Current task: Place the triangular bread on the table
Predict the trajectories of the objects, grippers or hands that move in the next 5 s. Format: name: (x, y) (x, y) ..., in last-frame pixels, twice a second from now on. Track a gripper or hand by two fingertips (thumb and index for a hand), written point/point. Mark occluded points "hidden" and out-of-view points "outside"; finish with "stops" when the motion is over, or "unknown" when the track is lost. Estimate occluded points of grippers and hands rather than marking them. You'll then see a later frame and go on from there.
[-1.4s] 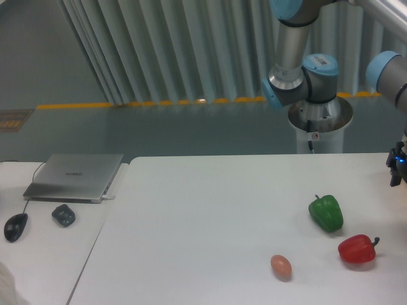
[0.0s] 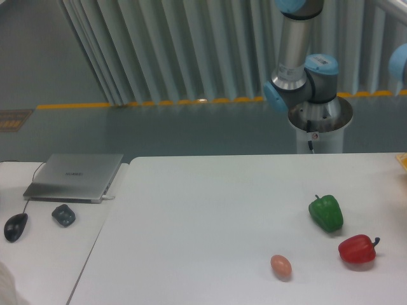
triangular bread: hidden hidden hidden hidden hidden hidden hidden hidden (372, 220) (353, 228) (348, 229)
human hand: outside outside outside outside outside outside (0, 242)/(1, 236) (2, 220)/(9, 213) stops
gripper: outside outside outside outside outside outside outside outside (387, 210)/(380, 205) (368, 220)/(361, 214) (374, 223)/(349, 199)

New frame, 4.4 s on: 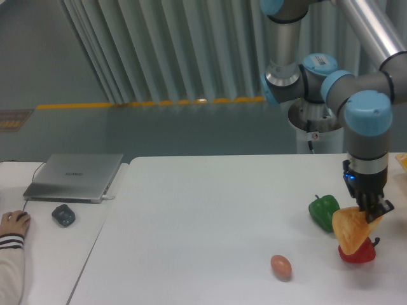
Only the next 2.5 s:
gripper: (371, 219)/(365, 213) (372, 224)/(350, 203) (380, 217)/(353, 197) (402, 199)/(379, 175) outside/(404, 170) unknown

